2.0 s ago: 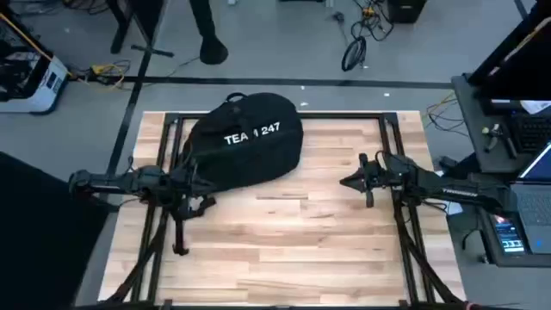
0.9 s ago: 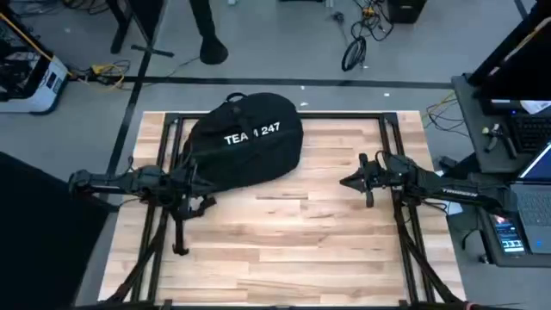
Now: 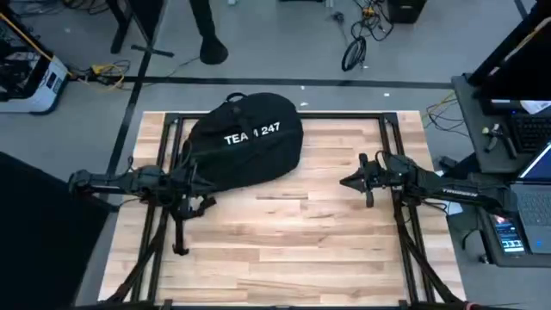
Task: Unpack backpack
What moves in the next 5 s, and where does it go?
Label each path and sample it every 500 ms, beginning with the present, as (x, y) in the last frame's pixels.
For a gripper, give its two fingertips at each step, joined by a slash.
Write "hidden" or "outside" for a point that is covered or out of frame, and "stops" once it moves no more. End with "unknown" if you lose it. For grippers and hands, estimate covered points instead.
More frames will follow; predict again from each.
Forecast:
black TEAM 247 backpack: (244, 144) (244, 144) (244, 144) (244, 144) (244, 144) (250, 147) (261, 153) (268, 158) (269, 158) (263, 164) (256, 172)
left gripper: (215, 184)/(215, 187) (214, 178)/(214, 181) (211, 161)/(210, 164) (225, 161)/(224, 165) (232, 160)/(231, 163) (244, 167)/(242, 170) (259, 176)/(258, 179) (258, 162)/(256, 165) (247, 153)/(245, 156) (242, 160)/(240, 163) (238, 170)/(236, 173)
right gripper: (340, 181)/(340, 183) (340, 181)/(340, 183) (340, 181)/(340, 183) (340, 181)/(340, 183) (340, 181)/(340, 183) (340, 179)/(340, 180) (339, 175)/(339, 176) (339, 171)/(339, 173) (333, 166)/(333, 168) (317, 157)/(317, 159) (300, 147)/(300, 150)

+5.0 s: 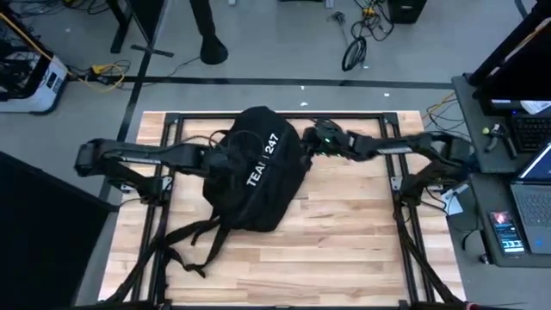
black TEAM 247 backpack: (256, 172) (260, 177) (256, 178) (252, 179) (245, 179) (236, 178) (232, 178) (232, 178) (237, 175) (248, 168) (257, 163)
left gripper: (238, 171)/(236, 174) (246, 192)/(244, 194) (248, 182)/(247, 185) (250, 168)/(248, 171) (253, 164)/(251, 168) (259, 173)/(257, 176) (260, 178)/(257, 181) (257, 179)/(254, 181) (255, 179)/(252, 182) (252, 180)/(249, 182) (251, 176)/(248, 179)
right gripper: (299, 146)/(299, 149) (291, 149)/(292, 152) (300, 153)/(301, 156) (312, 157)/(312, 159) (318, 159)/(319, 162) (319, 161)/(320, 164) (317, 163)/(317, 165) (306, 154)/(307, 157) (298, 151)/(299, 154) (300, 168)/(301, 171) (293, 189)/(294, 191)

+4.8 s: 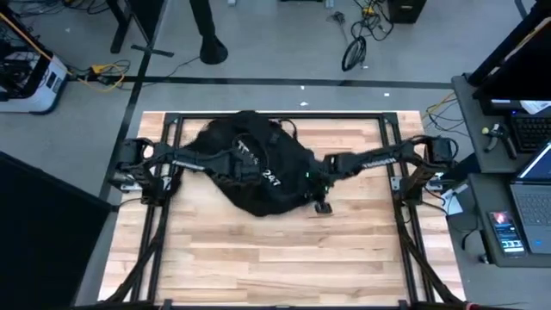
black TEAM 247 backpack: (254, 163) (260, 164) (260, 164) (260, 164) (257, 161) (258, 162) (258, 162) (260, 164) (266, 166) (269, 168) (269, 173)
left gripper: (251, 176)/(248, 178) (251, 177)/(249, 179) (248, 190)/(246, 193) (245, 191)/(244, 194) (245, 191)/(244, 194) (244, 206)/(242, 208) (248, 213)/(246, 216) (256, 205)/(253, 208) (260, 191)/(258, 194) (262, 188)/(260, 192) (254, 190)/(252, 194)
right gripper: (298, 183)/(299, 186) (287, 195)/(288, 197) (290, 208)/(291, 211) (280, 214)/(281, 216) (275, 199)/(276, 201) (278, 167)/(279, 169) (282, 151)/(283, 154) (282, 168)/(282, 171) (279, 185)/(280, 187) (284, 181)/(285, 184) (286, 176)/(287, 179)

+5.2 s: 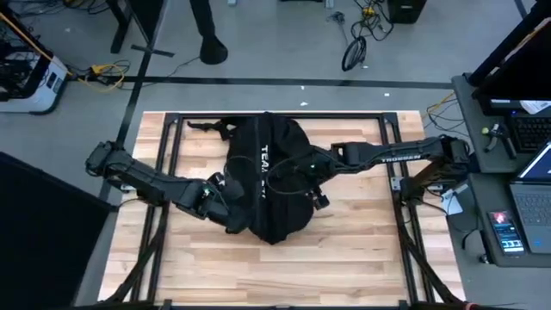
black TEAM 247 backpack: (269, 175) (269, 175) (272, 172) (281, 170) (295, 172) (300, 171) (302, 169) (305, 167) (317, 164) stops
left gripper: (249, 191)/(247, 195) (239, 204)/(237, 206) (249, 203)/(246, 206) (257, 188)/(255, 191) (257, 180)/(256, 183) (259, 177)/(257, 182) (261, 175)/(259, 182) (263, 173)/(261, 182) (267, 175)/(264, 184) (260, 172)/(254, 180) (254, 173)/(244, 179)
right gripper: (285, 176)/(286, 178) (275, 169)/(276, 172) (280, 169)/(281, 172) (290, 181)/(291, 183) (297, 177)/(298, 179) (292, 170)/(293, 172) (284, 162)/(285, 164) (275, 154)/(276, 157) (293, 148)/(294, 151) stops

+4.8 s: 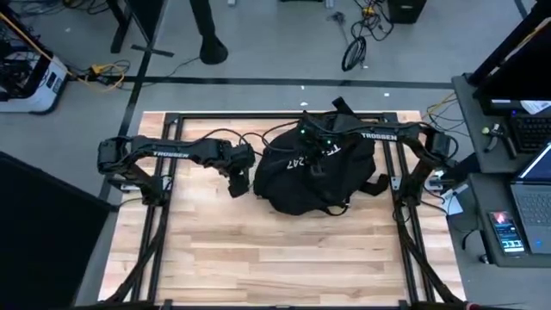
left gripper: (255, 171)/(245, 177) (253, 175)/(243, 180) (256, 176)/(246, 182) (257, 177)/(252, 182) (257, 177)/(256, 179) (260, 173)/(258, 175) (262, 169)/(260, 170) (259, 170)/(257, 172) (257, 168)/(255, 169) stops
right gripper: (297, 149)/(298, 152) (298, 149)/(299, 152) (298, 149)/(299, 152) (298, 149)/(299, 152) (296, 147)/(298, 152) (284, 151)/(287, 157) (272, 155)/(277, 162) (263, 163)/(267, 171) (259, 164)/(263, 171) stops

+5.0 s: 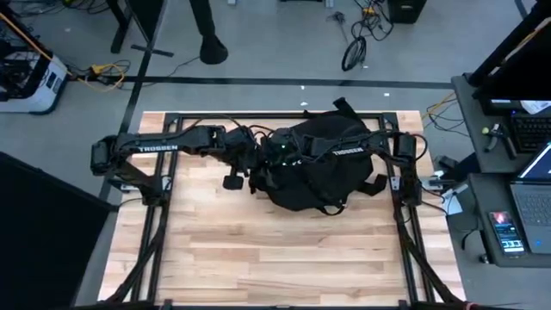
left gripper: (256, 167)/(254, 169) (257, 167)/(254, 170) (259, 161)/(251, 169) (264, 164)/(256, 172) (270, 165)/(263, 174) (268, 165)/(261, 173) (269, 161)/(263, 168) (272, 164)/(269, 167) (269, 165)/(267, 167) (264, 166)/(263, 169) (262, 167)/(260, 170)
right gripper: (259, 165)/(260, 168) (261, 164)/(262, 167) (265, 161)/(266, 164) (271, 158)/(272, 160) (272, 158)/(273, 160) (272, 158)/(273, 160) (272, 158)/(273, 160) (274, 157)/(275, 159) (280, 152)/(281, 155) (291, 144)/(292, 146) (288, 143)/(289, 145)

